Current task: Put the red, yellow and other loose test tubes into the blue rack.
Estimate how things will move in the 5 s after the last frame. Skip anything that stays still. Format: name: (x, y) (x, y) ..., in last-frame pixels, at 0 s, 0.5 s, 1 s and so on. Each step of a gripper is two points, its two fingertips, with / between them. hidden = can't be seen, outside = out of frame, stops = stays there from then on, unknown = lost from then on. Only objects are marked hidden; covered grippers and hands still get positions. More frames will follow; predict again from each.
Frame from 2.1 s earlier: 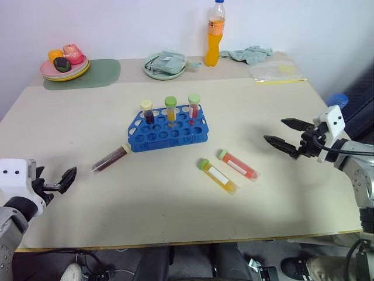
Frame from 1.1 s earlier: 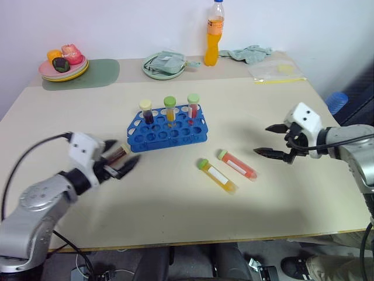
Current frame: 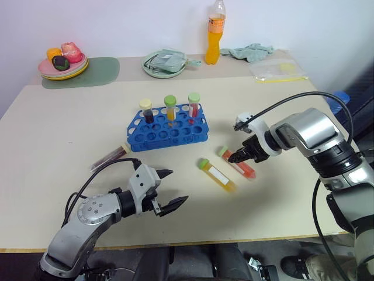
red test tube with green cap: (237, 163) (213, 108) (200, 111) (197, 111) (196, 111) (197, 111) (197, 111) (196, 111) (195, 113) (195, 120) (196, 125)
left gripper: (174, 172)/(189, 196) (151, 149)/(172, 163) (146, 142)/(167, 154) (147, 141)/(169, 153) (149, 143)/(172, 155) (152, 143)/(173, 155) (154, 142)/(175, 154) (155, 143)/(176, 155) (155, 142)/(176, 155) (155, 142)/(176, 155) (154, 145)/(175, 159)
right gripper: (235, 153)/(228, 161) (216, 100)/(206, 105) (205, 103)/(195, 106) (203, 104)/(192, 105) (203, 102)/(188, 106) (207, 101)/(184, 107) (205, 107)/(187, 109) (200, 109)/(191, 110) (199, 109)/(189, 113) (203, 116)/(190, 122) (215, 130)/(199, 143)

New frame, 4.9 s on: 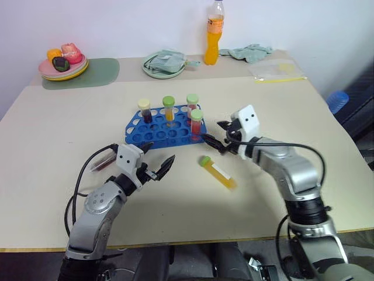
yellow test tube with green cap: (218, 172) (221, 172) (225, 168) (224, 168) (223, 167) (173, 109) (165, 116) (165, 117) (164, 119) (167, 128) (167, 128)
left gripper: (154, 142)/(175, 155) (157, 160)/(174, 179) (169, 183)/(182, 208) (171, 186)/(183, 213) (174, 183)/(186, 211) (119, 139)/(144, 150) (118, 138)/(144, 149) (126, 139)/(152, 150) (131, 141)/(155, 152) (114, 132)/(140, 141) (104, 154)/(110, 157)
right gripper: (217, 122)/(199, 134) (212, 156)/(200, 171) (216, 162)/(204, 175) (228, 156)/(214, 167) (221, 159)/(214, 165) (178, 99)/(166, 106) (169, 108)/(158, 112) (169, 109)/(159, 114) (167, 111)/(158, 116) (169, 86)/(148, 101) (181, 105)/(165, 126)

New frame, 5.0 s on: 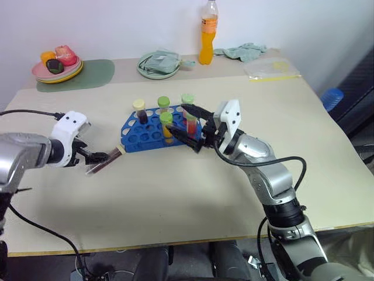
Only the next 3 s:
dark test tube with cream cap: (106, 160) (100, 159) (89, 145) (120, 109) (141, 119) (149, 123) (146, 127)
left gripper: (104, 154)/(110, 157) (107, 155)/(113, 161) (90, 140)/(98, 145) (114, 103)/(129, 105) (133, 112)/(148, 115) (141, 116)/(155, 119) (127, 115)/(151, 122)
right gripper: (181, 105)/(165, 126) (185, 135)/(174, 159) (188, 140)/(177, 164) (192, 142)/(181, 161) (192, 141)/(180, 160) (192, 140)/(180, 159) (204, 134)/(192, 153)

